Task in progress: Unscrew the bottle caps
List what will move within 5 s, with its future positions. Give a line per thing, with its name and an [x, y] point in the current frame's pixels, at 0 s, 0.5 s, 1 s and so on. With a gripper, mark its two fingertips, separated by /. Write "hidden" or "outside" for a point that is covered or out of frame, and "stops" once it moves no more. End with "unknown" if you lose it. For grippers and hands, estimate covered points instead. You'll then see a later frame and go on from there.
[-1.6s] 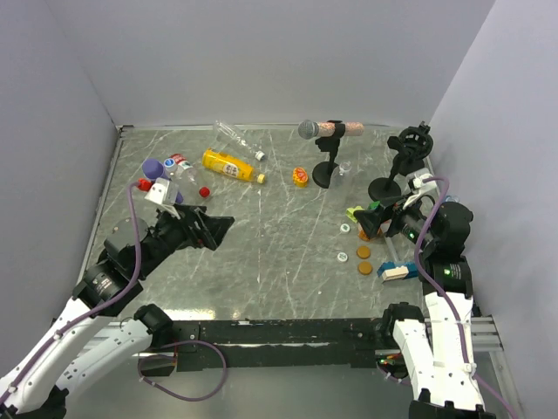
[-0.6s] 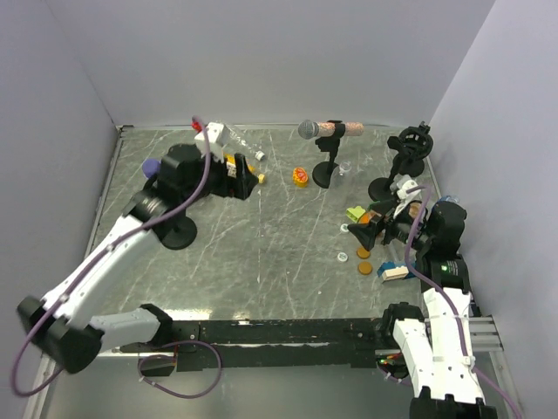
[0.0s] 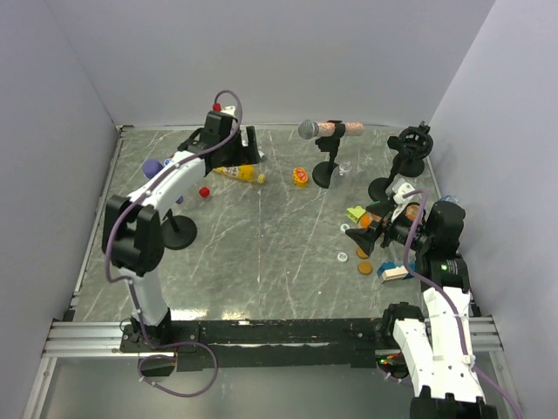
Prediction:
yellow juice bottle: [231, 166] [231, 168] [232, 170] [238, 177] [254, 193] [259, 220] [267, 214] [269, 213] [271, 215] [283, 240] [292, 249]
robot's left gripper: [233, 162]/[259, 159] [226, 165]/[248, 149] [223, 177]/[240, 162] [225, 184]/[238, 174] [243, 188]/[259, 178] [256, 230]/[268, 216] [273, 228]/[282, 212] [274, 226]/[283, 209] [272, 226]/[285, 203] [259, 219]/[278, 199] [248, 230]/[270, 243]
robot's right gripper: [346, 228]/[366, 207] [345, 228]/[365, 208] [346, 228]/[366, 208] [346, 228]/[366, 208] [344, 235]/[362, 212] [305, 253]/[313, 225] [286, 245]/[301, 230] [289, 241]/[297, 235] [293, 239]/[300, 234] [306, 241]/[312, 234] [312, 244]/[317, 236]

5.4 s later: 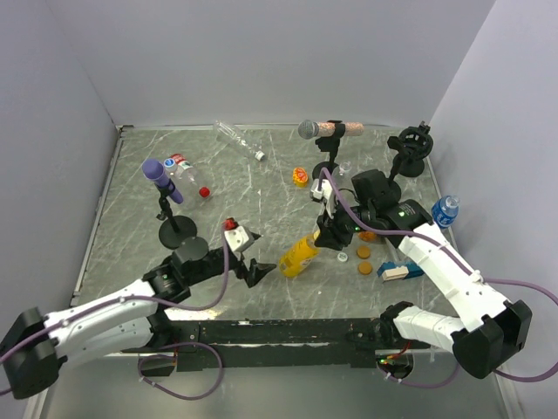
yellow juice bottle: [302, 254] [309, 254] [310, 253] [307, 256] [295, 266] [289, 273] [289, 273] [288, 274] [286, 274] [281, 278] [281, 275]
robot's left gripper: [260, 237]/[276, 264] [296, 245]/[306, 276] [305, 239]/[321, 265] [313, 248]/[320, 260] [299, 261]/[304, 279] [291, 267]/[294, 286] [292, 266]/[297, 285] [290, 266]/[296, 284] [290, 266]/[296, 284] [287, 276]/[289, 295] [285, 269]/[288, 288]
robot's right gripper: [316, 242]/[319, 233] [318, 239]/[323, 230] [318, 237]/[323, 229] [320, 235]/[324, 227] [325, 259]/[324, 248] [326, 259]/[328, 230] [319, 251]/[328, 237] [319, 251]/[325, 243] [319, 252]/[321, 247] [316, 266]/[314, 255] [314, 262]/[310, 231]

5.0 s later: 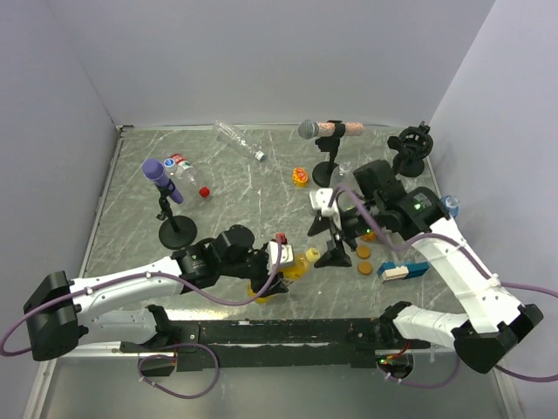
robot's left gripper: [285, 269]/[288, 289] [285, 261]/[292, 280] [288, 259]/[295, 277] [288, 269]/[291, 289] [291, 274]/[291, 294] [285, 265]/[290, 284] [290, 263]/[296, 281] [292, 260]/[299, 278] [289, 269]/[292, 290] [288, 271]/[291, 291] [286, 265]/[293, 283]
robot's right gripper: [314, 264]/[309, 234] [314, 247]/[322, 236] [314, 247]/[318, 243] [317, 262]/[316, 253] [317, 269]/[312, 254] [318, 246]/[323, 227] [314, 246]/[322, 237] [316, 245]/[319, 241] [316, 264]/[312, 253] [311, 260]/[305, 230] [317, 247]/[325, 231]

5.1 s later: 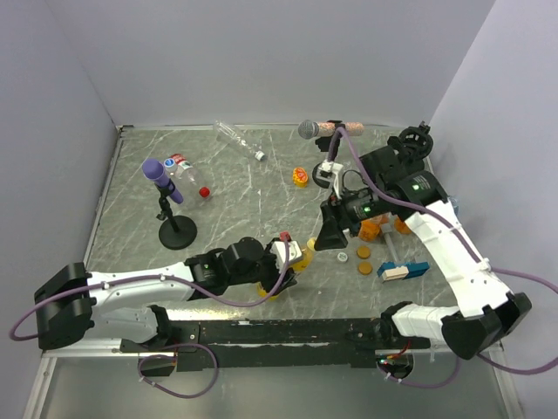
robot's left gripper: [289, 263]/[296, 281] [293, 259]/[301, 276] [291, 270]/[294, 290] [286, 268]/[290, 288] [282, 263]/[290, 281] [288, 257]/[298, 274] [289, 259]/[298, 276] [285, 268]/[287, 287] [281, 265]/[284, 285] [282, 258]/[289, 276] [284, 256]/[294, 273]
robot's right gripper: [315, 247]/[324, 233] [315, 242]/[318, 238] [316, 265]/[313, 253] [308, 264]/[303, 245] [309, 245]/[319, 224] [309, 239]/[316, 233] [311, 241]/[315, 236] [308, 259]/[305, 248] [306, 258]/[303, 228] [311, 241]/[324, 227] [308, 237]/[319, 230]

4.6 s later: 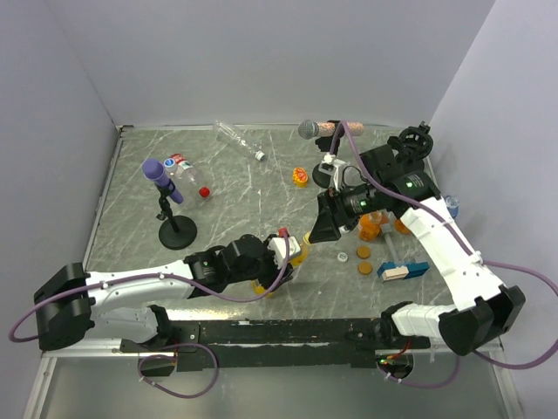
yellow juice bottle: [281, 266] [283, 264] [284, 263] [283, 265] [280, 273] [279, 268] [279, 262] [281, 257] [287, 255] [292, 255] [294, 256]
robot's left gripper: [283, 259]/[292, 276] [285, 255]/[294, 272] [285, 255]/[294, 272] [285, 258]/[293, 275] [284, 267]/[287, 286] [285, 265]/[288, 284] [281, 255]/[286, 273] [279, 248]/[288, 266] [287, 245]/[297, 262] [291, 246]/[301, 263] [292, 246]/[302, 263]
robot's right gripper: [309, 239]/[322, 228] [308, 237]/[318, 231] [308, 237]/[314, 233] [309, 239]/[313, 235] [312, 256]/[309, 246] [312, 257]/[309, 236] [321, 237]/[326, 207] [322, 231]/[333, 212] [322, 226]/[337, 215] [319, 226]/[328, 221] [319, 227]/[327, 222]

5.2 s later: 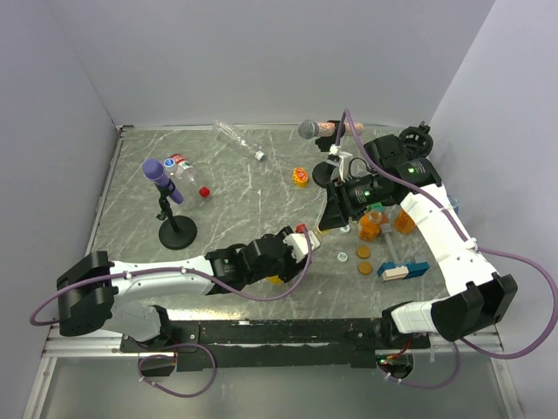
yellow juice bottle: [295, 256] [295, 257] [285, 263] [282, 258] [289, 256] [293, 255] [286, 258] [276, 263] [278, 262] [285, 259] [292, 257]
robot's left gripper: [294, 245]/[304, 262] [295, 246]/[305, 263] [289, 258]/[293, 276] [283, 249]/[288, 267] [290, 248]/[299, 266] [292, 245]/[301, 263] [290, 250]/[297, 269] [281, 257]/[284, 276] [280, 254]/[285, 273] [291, 252]/[300, 269] [294, 247]/[303, 264]
robot's right gripper: [319, 228]/[328, 222] [321, 228]/[326, 224] [312, 244]/[310, 234] [309, 230]/[309, 204] [319, 236]/[333, 221] [319, 233]/[324, 230] [315, 239]/[316, 232] [303, 246]/[300, 233] [313, 228]/[320, 203] [317, 229]/[331, 220] [317, 231]/[329, 225]

